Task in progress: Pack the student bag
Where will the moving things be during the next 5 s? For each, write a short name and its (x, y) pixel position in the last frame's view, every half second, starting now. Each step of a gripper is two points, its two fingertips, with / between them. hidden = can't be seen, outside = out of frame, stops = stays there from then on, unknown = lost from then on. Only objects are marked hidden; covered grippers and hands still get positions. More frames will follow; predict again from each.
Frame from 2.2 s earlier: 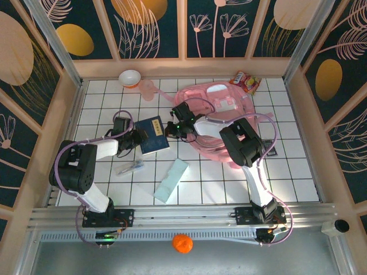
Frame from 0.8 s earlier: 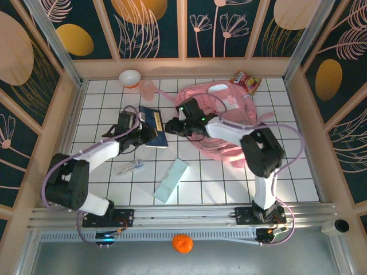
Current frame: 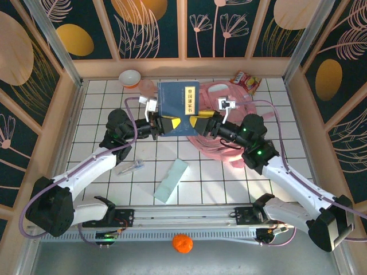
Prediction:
dark blue book: (178, 109) (184, 109) (195, 124) (199, 132) (201, 135) (204, 135) (220, 124) (257, 110) (256, 115) (257, 118) (259, 119)
pink backpack: (217, 120) (217, 120) (217, 120) (217, 120) (217, 120) (217, 120) (217, 120) (217, 120) (216, 120) (213, 121) (204, 124)
robot's left gripper: (179, 118)/(179, 119) (180, 114)/(182, 120) (165, 110)/(173, 129) (173, 125)/(175, 143) (180, 139)/(180, 140) (185, 134)/(185, 135) (183, 112)/(189, 127) (211, 121)/(213, 139) (217, 123)/(219, 140) (216, 136)/(216, 136) (205, 131)/(205, 131)
robot's right gripper: (191, 118)/(197, 114) (194, 123)/(194, 123) (212, 128)/(212, 127) (209, 141)/(210, 140) (213, 136)/(218, 126) (217, 143)/(221, 133) (236, 124)/(236, 123) (264, 119)/(265, 120) (263, 123)/(264, 124) (262, 126)/(263, 127) (265, 124)/(266, 125)

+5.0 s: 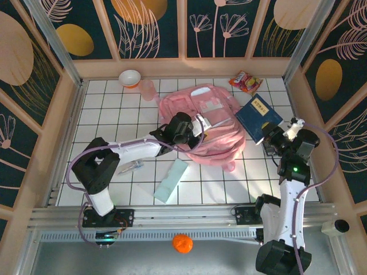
dark blue book: (259, 119) (270, 127) (245, 132) (222, 124) hidden hidden (210, 116) hidden hidden hidden hidden
pink backpack: (204, 124) (207, 120) (210, 118) (210, 118) (210, 118) (210, 118) (210, 118) (202, 117) stops
robot's left gripper: (205, 132)/(205, 132) (207, 114)/(207, 114) (206, 100)/(206, 100) (206, 99)/(206, 99) (207, 99)/(207, 99) (206, 99)/(206, 99) (205, 99)/(206, 99) (209, 136)/(209, 136) (192, 115)/(201, 124) (156, 122)/(166, 123) (155, 124)/(165, 124)
robot's right gripper: (265, 124)/(265, 125) (274, 132)/(275, 133) (252, 138)/(252, 139) (227, 129)/(227, 130) (218, 118)/(218, 119) (217, 120)/(219, 128) (235, 120)/(239, 128) (248, 120)/(255, 126) (230, 120)/(244, 119) (213, 149)/(220, 135) (215, 155)/(217, 139)

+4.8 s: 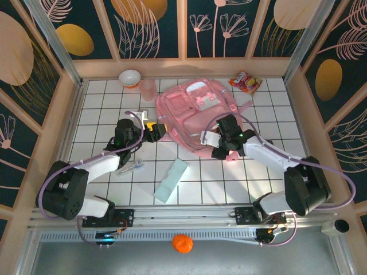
pink backpack: (201, 117) (200, 115) (198, 106) (198, 103) (198, 104) (196, 104) (194, 105) (191, 106) (190, 109) (192, 114) (195, 117)
robot's left gripper: (155, 124)/(165, 125) (157, 126)/(167, 127) (159, 126)/(168, 128) (168, 129)/(176, 132) (172, 127)/(179, 129) (178, 126)/(178, 126) (180, 129)/(180, 129) (185, 130)/(185, 130) (190, 133)/(191, 134) (184, 131)/(189, 146) (182, 130)/(185, 146)
robot's right gripper: (214, 152)/(217, 136) (217, 150)/(218, 138) (218, 116)/(218, 115) (220, 108)/(220, 108) (219, 109)/(219, 109) (219, 108)/(219, 108) (214, 113)/(214, 113) (210, 117)/(210, 117) (207, 124)/(207, 124) (213, 131)/(213, 131) (217, 135)/(217, 135)

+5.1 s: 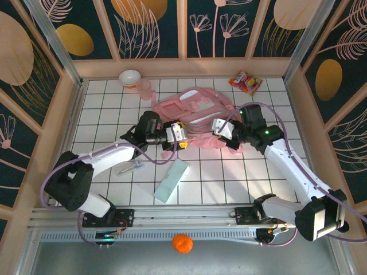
pink backpack: (196, 117) (198, 117) (199, 119) (201, 120) (206, 117) (207, 116) (206, 114) stops
robot's left gripper: (184, 128)/(187, 143) (188, 122)/(191, 140) (195, 130)/(195, 130) (195, 132)/(195, 132) (198, 128)/(198, 128) (198, 128)/(198, 128) (197, 126)/(197, 126) stops
robot's right gripper: (217, 135)/(217, 135) (217, 136)/(217, 136) (221, 133)/(222, 132) (223, 129)/(232, 124) (204, 140)/(211, 142) (202, 135)/(210, 137) (206, 131)/(212, 133) (205, 129)/(214, 132) (199, 131)/(208, 133) (205, 129)/(211, 130) (209, 128)/(214, 130)

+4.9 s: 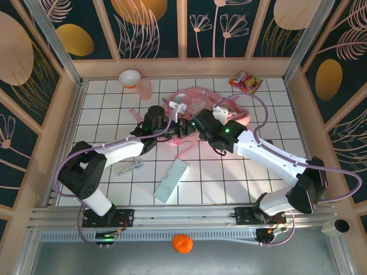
pink backpack: (204, 113) (204, 113) (200, 115) (191, 118) (190, 118) (189, 119) (190, 120) (190, 120) (188, 120) (185, 121) (182, 122)
robot's left gripper: (199, 124)/(199, 124) (199, 124)/(199, 124) (197, 128)/(197, 128) (192, 135)/(192, 135) (187, 130)/(189, 146) (193, 142)/(193, 146) (196, 143)/(196, 144) (196, 142)/(196, 142) (188, 140)/(188, 140) (192, 140)/(193, 155) (196, 149)/(196, 149)
robot's right gripper: (209, 129)/(214, 130) (209, 129)/(209, 129) (222, 131)/(222, 131) (212, 148)/(212, 148) (199, 153)/(199, 153) (201, 153)/(201, 153) (204, 148)/(204, 148) (204, 145)/(205, 145) (217, 144)/(217, 144) (203, 152)/(203, 152) (204, 152)/(204, 152)

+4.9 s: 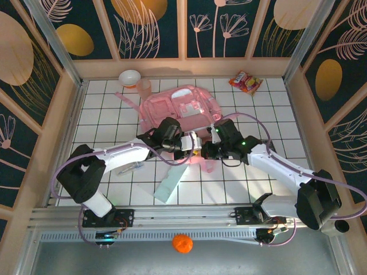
pink backpack: (182, 121) (179, 121) (175, 119) (175, 117) (175, 117) (175, 120) stops
translucent pink cup: (144, 89) (144, 85) (145, 78) stops
robot's left gripper: (196, 147)/(197, 151) (186, 148)/(186, 148) (168, 136)/(170, 147) (172, 122)/(177, 139) (176, 122)/(178, 138) (177, 129)/(177, 129) (178, 127)/(178, 127) (179, 124)/(179, 125) (179, 123)/(179, 123) (179, 121)/(179, 121) (179, 120)/(179, 120)
robot's right gripper: (201, 153)/(201, 153) (211, 148)/(211, 148) (196, 157)/(196, 157) (198, 149)/(202, 149) (198, 148)/(203, 149) (201, 141)/(207, 142) (192, 140)/(198, 140) (189, 143)/(194, 142) (189, 149)/(192, 148) (189, 151)/(194, 150) (195, 149)/(195, 149)

